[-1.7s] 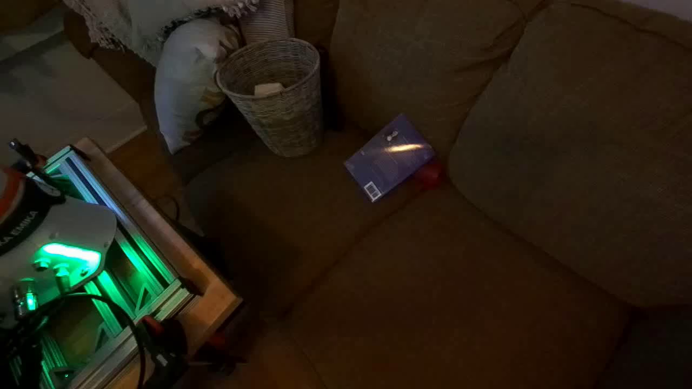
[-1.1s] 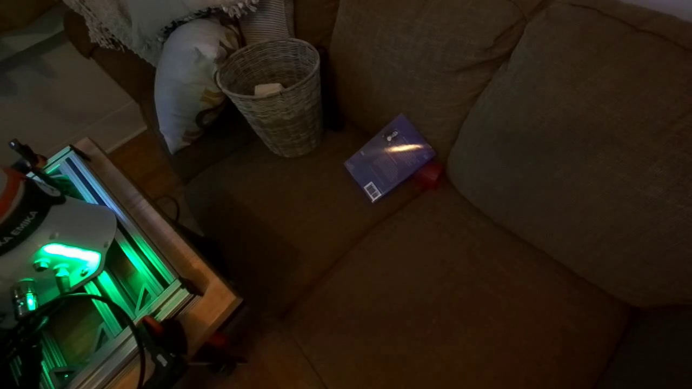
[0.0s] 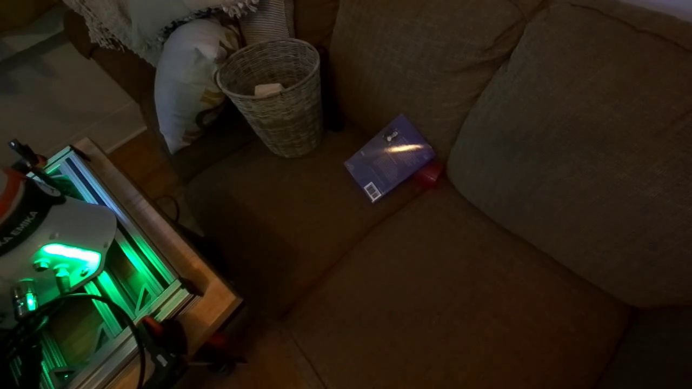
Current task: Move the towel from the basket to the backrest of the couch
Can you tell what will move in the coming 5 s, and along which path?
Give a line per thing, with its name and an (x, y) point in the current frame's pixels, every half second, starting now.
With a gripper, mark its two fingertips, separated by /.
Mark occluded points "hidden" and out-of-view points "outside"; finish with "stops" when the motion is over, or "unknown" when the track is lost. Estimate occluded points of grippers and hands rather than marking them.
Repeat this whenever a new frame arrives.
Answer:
gripper: outside outside outside outside (232, 16)/(199, 8) (268, 79)/(244, 67) (279, 88)/(256, 75) (289, 79)/(265, 71) (288, 90)/(265, 82) (292, 99)/(270, 88) (298, 106)/(278, 95)

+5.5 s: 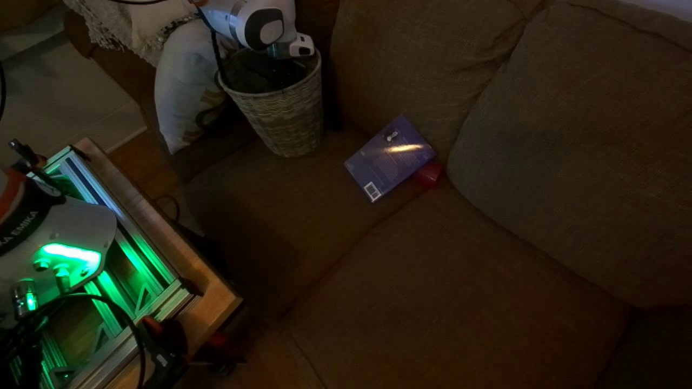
white towel: hidden hidden (278, 87) (276, 53) (281, 25) (317, 9) (337, 2) hidden hidden hidden hidden
gripper: (293, 106)/(283, 101) (288, 103)/(287, 102) (282, 74)/(280, 74) (267, 14)/(265, 13) outside outside outside outside outside outside outside

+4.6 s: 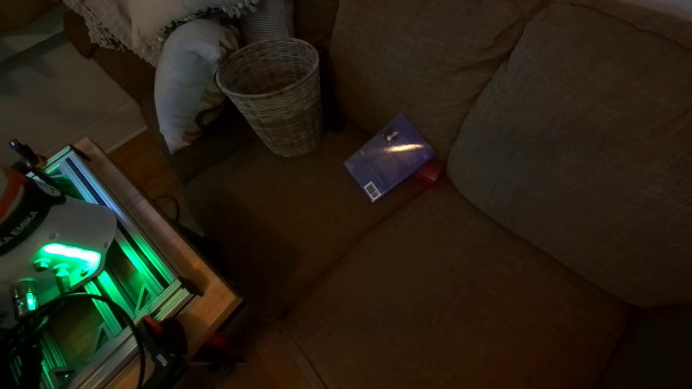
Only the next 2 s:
white towel: hidden hidden (491, 1) (484, 4) (477, 7)

